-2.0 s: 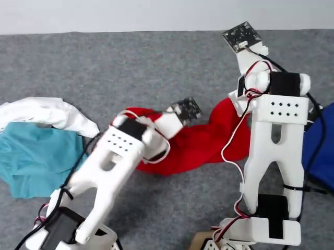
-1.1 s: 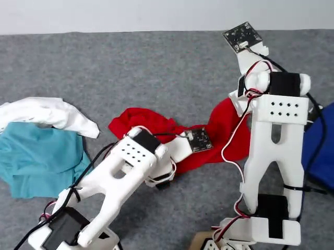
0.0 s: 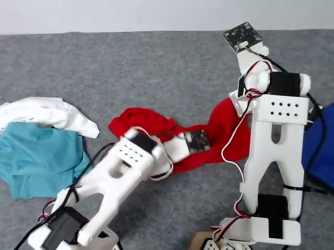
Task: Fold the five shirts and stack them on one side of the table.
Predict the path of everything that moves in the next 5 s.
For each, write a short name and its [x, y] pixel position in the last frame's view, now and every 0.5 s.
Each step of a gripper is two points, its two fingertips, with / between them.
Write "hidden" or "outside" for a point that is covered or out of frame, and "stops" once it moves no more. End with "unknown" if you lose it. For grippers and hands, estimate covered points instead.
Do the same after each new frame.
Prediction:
red t-shirt: [185, 139] [185, 134] [175, 116] [180, 132] [157, 167] [154, 192] [164, 151] [173, 135] [177, 128] [180, 113] [179, 121]
left gripper: [145, 156]/[142, 153] [116, 107]/[112, 104] [111, 54]/[105, 52] [62, 63]/[55, 60] outside outside [21, 67]/[16, 65] [87, 43]/[83, 42] [109, 30]/[105, 29] [116, 9]/[112, 8] [121, 31]/[117, 29]
right gripper: [247, 112]/[251, 110] [250, 97]/[254, 95] [262, 95]/[268, 93] [314, 118]/[321, 113] [330, 142]/[333, 141] [329, 166]/[333, 166] [317, 121]/[324, 118] [280, 91]/[285, 91] [266, 73]/[270, 71] [263, 46]/[267, 44] [258, 63]/[262, 61]

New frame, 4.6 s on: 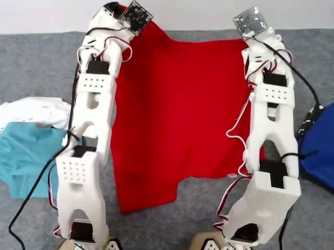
red t-shirt: [180, 110] [179, 123] [177, 136] [180, 146] [180, 150] [180, 151] [178, 152] [169, 140] [159, 132] [157, 152] [170, 170]
left gripper: [118, 5]/[114, 4] [122, 37]/[118, 35] [125, 69]/[122, 67] [127, 108]/[125, 105] [122, 146]/[121, 142] [117, 167]/[117, 163] [102, 157]/[101, 153] [60, 89]/[56, 85] [20, 43]/[15, 42] [10, 60]/[5, 58] [25, 65]/[21, 63]
right gripper: [262, 41]/[266, 39] [257, 69]/[261, 67] [252, 97]/[255, 95] [261, 111]/[264, 109] [271, 116]/[274, 114] [270, 121]/[273, 118] [273, 116]/[277, 113] [290, 106]/[295, 103] [310, 119]/[316, 117] [319, 145]/[326, 145] [315, 150]/[321, 150]

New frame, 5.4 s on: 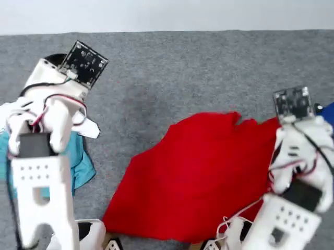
red t-shirt: [198, 181] [198, 179] [197, 177] [197, 177] [197, 177] [197, 177] [197, 177] [192, 166] [186, 149] [180, 131] [177, 127]
left gripper: [67, 56]/[62, 55] [117, 70]/[107, 65] [166, 83]/[153, 76] [194, 101]/[178, 90] [217, 120]/[198, 105] [204, 121]/[191, 110] [196, 119]/[191, 114] [184, 102]/[180, 100] [165, 77]/[161, 75] [145, 52]/[141, 50] [134, 52]/[130, 50]
right gripper: [296, 127]/[301, 126] [293, 135]/[298, 134] [290, 143]/[294, 142] [290, 144]/[294, 144] [290, 144]/[294, 144] [290, 145]/[294, 144] [289, 146]/[293, 145] [287, 139]/[291, 138] [283, 127]/[287, 126] [279, 115]/[283, 114] [272, 112]/[276, 110]

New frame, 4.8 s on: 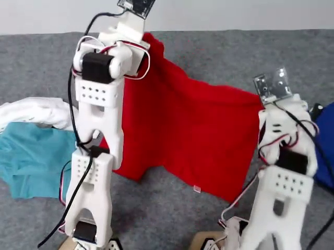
red t-shirt: [177, 125] [176, 130] [176, 142] [178, 132] [180, 110] [177, 81] [171, 92] [164, 104] [166, 124] [172, 146] [172, 147]
left gripper: [138, 46]/[134, 44] [128, 61]/[125, 59] [125, 90]/[122, 87] [130, 63]/[127, 60] [130, 18]/[125, 16] [88, 1]/[80, 0] [58, 17]/[51, 15] [29, 33]/[22, 30] [56, 57]/[50, 53] [109, 79]/[104, 77] [114, 81]/[110, 78]
right gripper: [276, 107]/[280, 105] [267, 120]/[271, 118] [262, 133]/[266, 130] [265, 109]/[269, 107] [292, 82]/[297, 80] [326, 80]/[332, 79] [328, 85]/[333, 83] [330, 90]/[333, 88] [305, 95]/[309, 93] [270, 99]/[275, 97] [265, 100]/[269, 98]

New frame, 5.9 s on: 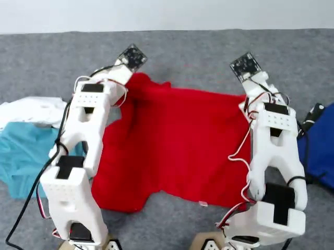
red t-shirt: [172, 148] [171, 153] [171, 143] [171, 137] [169, 150] [166, 158] [165, 161] [165, 161] [165, 161] [166, 147] [166, 130]
left gripper: [124, 83]/[121, 80] [117, 99]/[115, 96] [108, 73]/[105, 70] [106, 57]/[103, 54] [109, 100]/[106, 96] [103, 124]/[102, 120] [101, 144]/[97, 130] [115, 141]/[106, 126] [124, 139]/[113, 125] [103, 100]/[93, 89] [75, 51]/[67, 44]
right gripper: [256, 103]/[260, 101] [254, 112]/[258, 109] [258, 99]/[261, 97] [259, 92]/[263, 89] [256, 116]/[260, 114] [256, 131]/[259, 129] [248, 151]/[253, 147] [244, 164]/[249, 161] [244, 167]/[248, 164] [269, 155]/[274, 152] [301, 140]/[307, 138]

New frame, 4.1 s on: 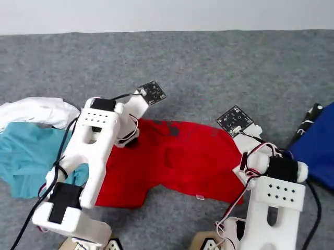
red t-shirt: [165, 161] [166, 144] [167, 126] [154, 116] [139, 162] [142, 176] [139, 166] [117, 166] [101, 169] [109, 169] [117, 174]
left gripper: [125, 139]/[114, 125] [97, 90]/[88, 80] [69, 42]/[61, 35] [11, 42]/[3, 37] outside outside outside outside [56, 82]/[49, 76] [71, 91]/[65, 88] [62, 134]/[43, 129]
right gripper: [244, 167]/[248, 164] [275, 152]/[281, 149] [307, 137]/[313, 135] [329, 135]/[333, 134] [327, 167]/[333, 162] [324, 180]/[331, 168] [319, 184]/[327, 167] [309, 170]/[317, 161] [297, 160]/[303, 158] [282, 166]/[287, 164] [270, 176]/[275, 174]

